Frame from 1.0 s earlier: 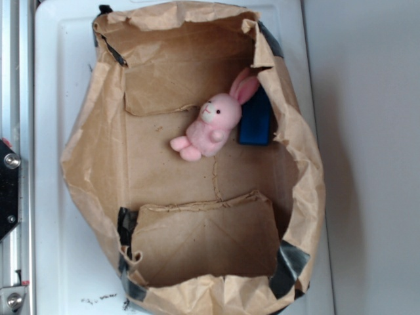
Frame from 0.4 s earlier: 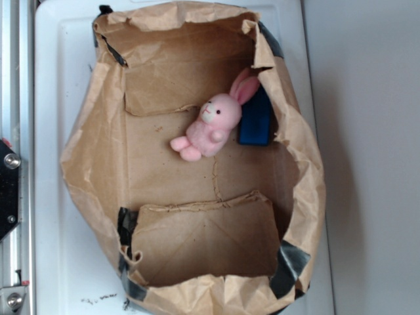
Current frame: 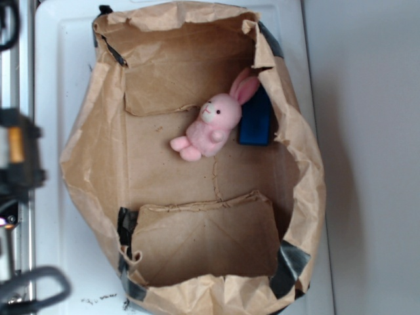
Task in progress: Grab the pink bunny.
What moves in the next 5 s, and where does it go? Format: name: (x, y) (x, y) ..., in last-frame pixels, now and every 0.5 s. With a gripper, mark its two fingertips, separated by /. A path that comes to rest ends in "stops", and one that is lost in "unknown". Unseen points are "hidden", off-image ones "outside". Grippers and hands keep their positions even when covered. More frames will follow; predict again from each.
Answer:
black robot gripper: outside (61, 208)/(60, 107) (131, 189)/(122, 90) (172, 176)/(150, 86) (213, 164)/(177, 82) (210, 162)/(170, 83) (206, 160)/(163, 84) (203, 158)/(156, 85) (244, 152)/(200, 82) (238, 151)/(196, 85) (230, 154)/(194, 91)

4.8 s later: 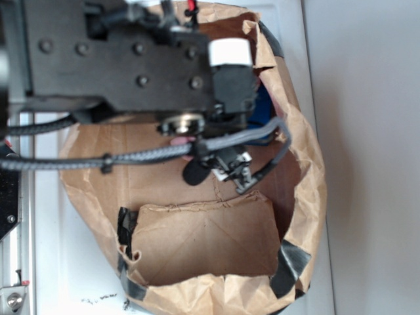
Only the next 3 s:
pink plush bunny: (215, 121) (215, 121) (220, 124) (242, 128) hidden hidden (199, 123)
blue block: (255, 116) (255, 116) (255, 116) hidden hidden hidden (263, 125)
black robot gripper: (226, 152)/(190, 89) (235, 156)/(201, 95) (242, 157)/(211, 102) (257, 145)/(235, 108) (257, 138)/(240, 108) (242, 138)/(225, 106) (228, 139)/(211, 103)

